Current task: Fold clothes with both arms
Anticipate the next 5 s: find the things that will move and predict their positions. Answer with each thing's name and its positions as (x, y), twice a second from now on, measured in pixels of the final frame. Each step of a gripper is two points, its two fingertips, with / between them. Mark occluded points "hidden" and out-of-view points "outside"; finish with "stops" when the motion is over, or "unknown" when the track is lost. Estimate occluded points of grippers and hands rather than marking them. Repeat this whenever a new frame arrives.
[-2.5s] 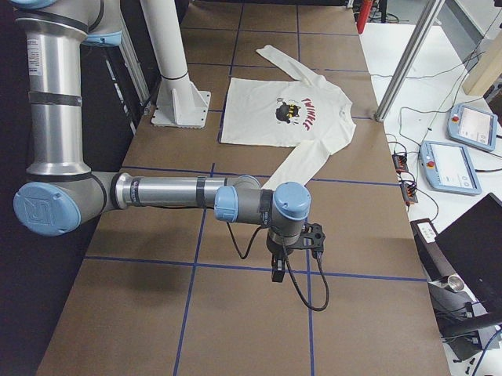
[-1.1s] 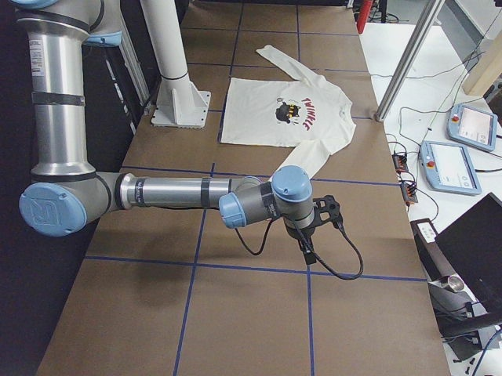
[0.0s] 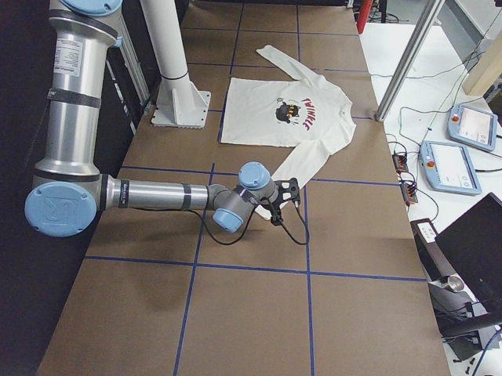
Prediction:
robot's right gripper: (280, 201)/(282, 221) (268, 207)/(270, 223) (267, 211)/(268, 223) (267, 213)/(268, 220) (268, 215)/(268, 216) (277, 196)/(277, 196) (303, 151)/(303, 152) (318, 98)/(318, 98) (316, 72)/(316, 72) (309, 65)/(309, 65) (308, 58)/(308, 60)

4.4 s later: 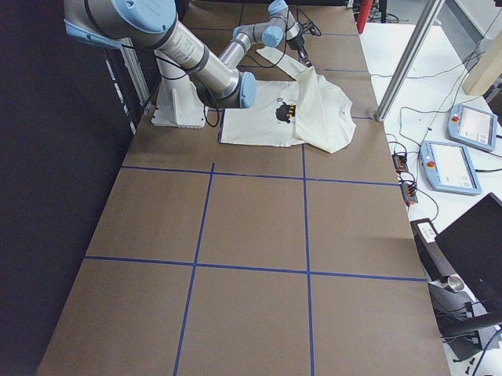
robot's left gripper: outside outside outside outside (296, 15)/(289, 22) (279, 31)/(271, 37) (267, 44)/(259, 50) (263, 49)/(256, 54) (262, 50)/(257, 54) (259, 52)/(259, 52) (264, 50)/(264, 50)
robot's right gripper: (311, 67)/(311, 67) (308, 61)/(308, 61) (309, 52)/(309, 60) (317, 56)/(317, 67) (324, 81)/(327, 94) (313, 111)/(319, 126) (293, 137)/(301, 153) stops

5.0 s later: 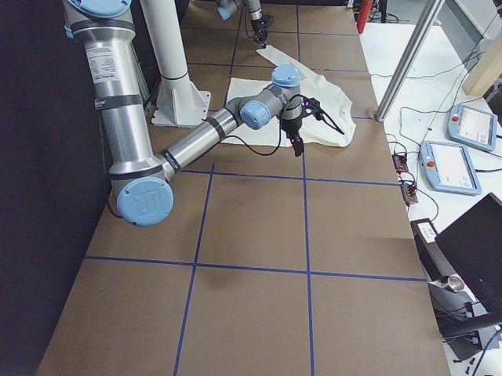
robot's left gripper: (264, 50)/(264, 50) (266, 49)/(264, 50) (267, 45)/(260, 51) (267, 46)/(260, 52) (266, 46)/(259, 53) (266, 47)/(258, 53) (264, 49)/(258, 54) (262, 51)/(261, 52) (269, 47)/(269, 47) (289, 50)/(288, 50) (308, 54)/(308, 54)
robot's right gripper: (290, 139)/(298, 155) (290, 139)/(298, 155) (290, 139)/(298, 155) (290, 139)/(298, 156) (290, 139)/(298, 156) (290, 140)/(298, 156) (290, 139)/(298, 156) (290, 139)/(298, 156) (292, 146)/(300, 163) (289, 172)/(302, 189) (280, 189)/(293, 209)

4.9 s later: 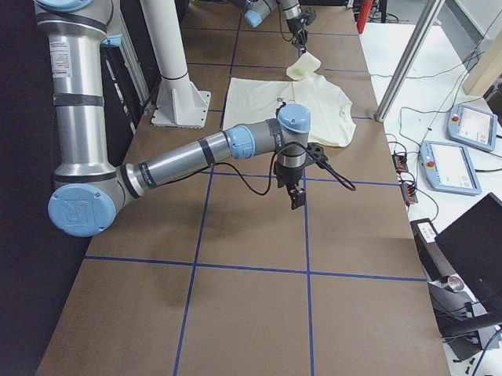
robot's left gripper: (305, 54)/(305, 55) (318, 65)/(318, 65) (308, 98)/(308, 99) (304, 111)/(302, 116) (305, 97)/(300, 106) (310, 63)/(304, 71) (314, 43)/(306, 52) (316, 34)/(307, 42) stops
robot's right gripper: (282, 187)/(295, 207) (279, 193)/(291, 214) (279, 194)/(291, 214) (280, 193)/(292, 214) (288, 180)/(301, 199) (300, 137)/(311, 153) (294, 112)/(303, 125) (297, 107)/(304, 117) (302, 108)/(308, 115) (303, 116)/(306, 120) (301, 120)/(304, 123)

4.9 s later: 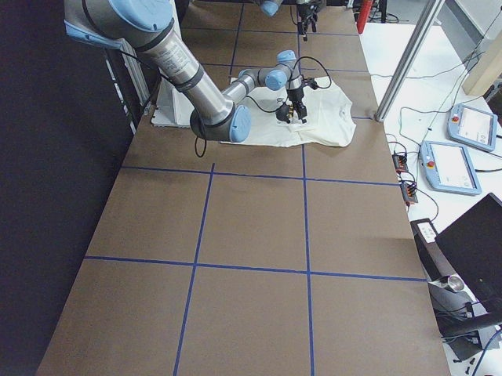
robot's left gripper: (314, 34)/(306, 42) (314, 34)/(306, 42) (314, 34)/(306, 42) (314, 34)/(306, 42) (314, 34)/(306, 42) (312, 35)/(305, 43) (293, 40)/(288, 46) (265, 57)/(264, 62) (244, 74)/(245, 77) (237, 76)/(237, 80) (235, 77)/(236, 81)
robot's right gripper: (301, 119)/(304, 123) (301, 122)/(304, 125) (305, 124)/(305, 124) (312, 133)/(312, 133) (311, 130)/(317, 134) (301, 112)/(308, 123) (274, 115)/(275, 131) (246, 119)/(243, 136) (239, 120)/(234, 135) stops

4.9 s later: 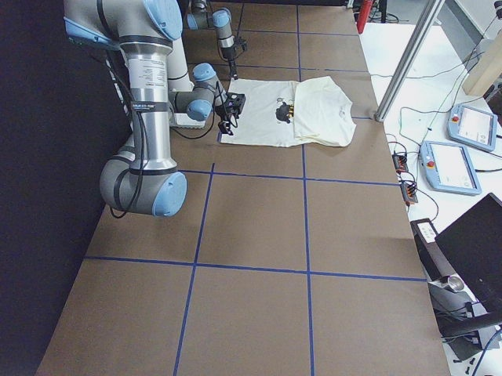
cream long-sleeved printed shirt: (287, 113) (287, 113) (287, 113) (287, 113) (287, 113) (287, 113) (287, 112) (286, 111) (286, 110) (281, 108) (273, 108)
robot's left gripper: (236, 77)/(236, 81) (234, 78)/(235, 81) (233, 79)/(234, 81) (234, 80)/(234, 80) (233, 80)/(233, 80) (233, 80)/(233, 80) (233, 80)/(233, 80) (233, 80)/(233, 80) (232, 77)/(232, 77) (219, 46)/(219, 46) (224, 33)/(224, 33)
robot's right gripper: (238, 119)/(232, 135) (238, 119)/(232, 135) (237, 120)/(232, 135) (237, 120)/(232, 135) (231, 123)/(225, 137) (226, 134)/(221, 144) (225, 137)/(221, 145) (225, 139)/(223, 144) (227, 137)/(227, 137) (216, 111)/(216, 111) (222, 97)/(222, 97)

